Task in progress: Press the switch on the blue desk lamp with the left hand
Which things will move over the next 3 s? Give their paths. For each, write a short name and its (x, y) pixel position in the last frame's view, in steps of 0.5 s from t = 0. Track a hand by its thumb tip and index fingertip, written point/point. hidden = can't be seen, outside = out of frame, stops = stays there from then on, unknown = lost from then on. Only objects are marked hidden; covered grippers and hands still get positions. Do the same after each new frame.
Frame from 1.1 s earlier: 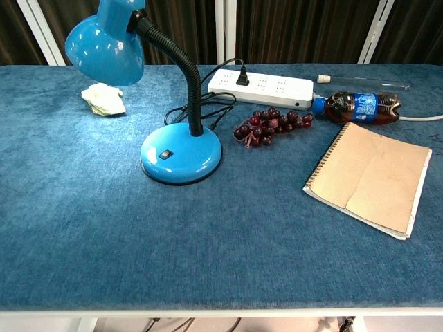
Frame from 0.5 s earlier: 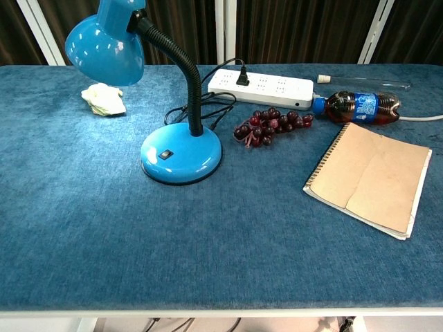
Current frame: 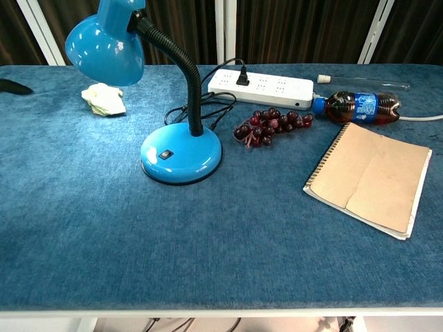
left robot hand: (0, 156)/(33, 91) (86, 194)/(132, 145) (112, 193)/(154, 151) (120, 192)/(163, 150) (124, 190)/(167, 149) (79, 168)/(115, 119) (12, 142)/(42, 77)

